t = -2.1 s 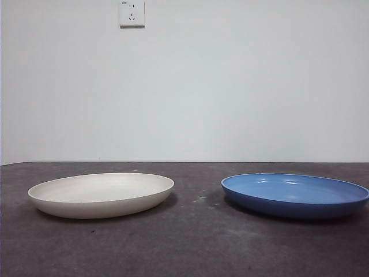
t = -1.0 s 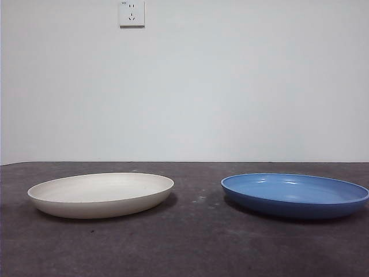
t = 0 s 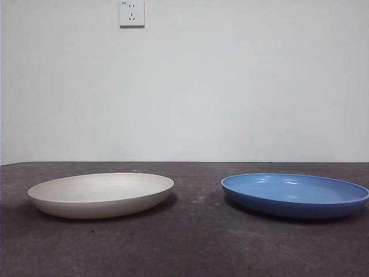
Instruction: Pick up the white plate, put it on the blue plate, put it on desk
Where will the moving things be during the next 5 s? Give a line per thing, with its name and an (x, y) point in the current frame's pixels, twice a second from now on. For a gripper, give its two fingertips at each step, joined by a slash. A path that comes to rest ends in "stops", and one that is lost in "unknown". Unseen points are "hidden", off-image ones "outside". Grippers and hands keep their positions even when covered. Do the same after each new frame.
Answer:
white plate: (101, 196) (101, 196) (101, 196) (101, 196) (101, 196) (101, 196) (101, 196) (102, 196) (108, 188) (130, 147) (187, 108)
left gripper: outside outside outside (33, 43)/(37, 41) (37, 105)/(59, 98) (26, 169)/(74, 155) (25, 195)/(74, 182) (39, 190)/(57, 189) (50, 180)/(56, 179) (73, 138)/(79, 137) (127, 105)/(132, 104)

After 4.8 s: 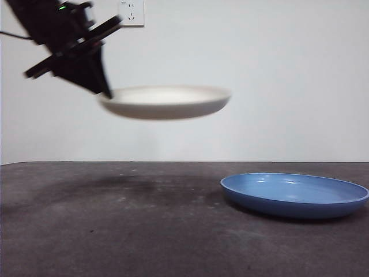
white plate: (164, 103) (226, 117) (279, 157) (293, 179) (294, 185) stops
left gripper: (106, 99)/(112, 98) (162, 115)/(168, 114) (210, 149)/(215, 148) (222, 168)/(228, 167) (210, 174)/(246, 165) (189, 74)/(222, 57) outside (79, 21)/(80, 0) (73, 17)/(74, 0) stops

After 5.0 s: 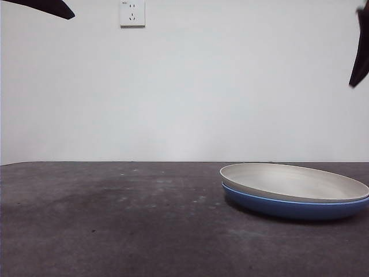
white plate: (294, 186) (294, 186) (294, 186) (294, 186) (293, 185) (290, 144) (251, 114) (197, 140) (193, 176) (192, 178) (188, 183)
blue plate: (296, 197) (296, 197) (296, 197) (296, 197) (295, 196) (291, 153) (253, 123) (198, 149) (195, 186) (194, 189) (190, 192)
right gripper: (351, 87)/(368, 100) (340, 141)/(368, 155) (341, 174)/(368, 188) (341, 186)/(368, 196) (346, 189)/(362, 195) (345, 150)/(354, 154) (306, 123)/(315, 125) (254, 148)/(262, 150) (250, 182)/(258, 185) (248, 184)/(257, 187) (237, 178)/(258, 189)

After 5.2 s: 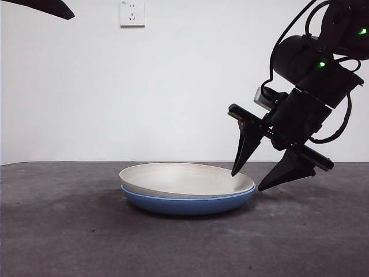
right gripper: (232, 176)/(258, 190) (244, 117)/(272, 132) (286, 50)/(315, 72) (334, 15)/(360, 44) (353, 12)/(367, 33) (358, 22)/(363, 28) (357, 22)/(360, 26) stops

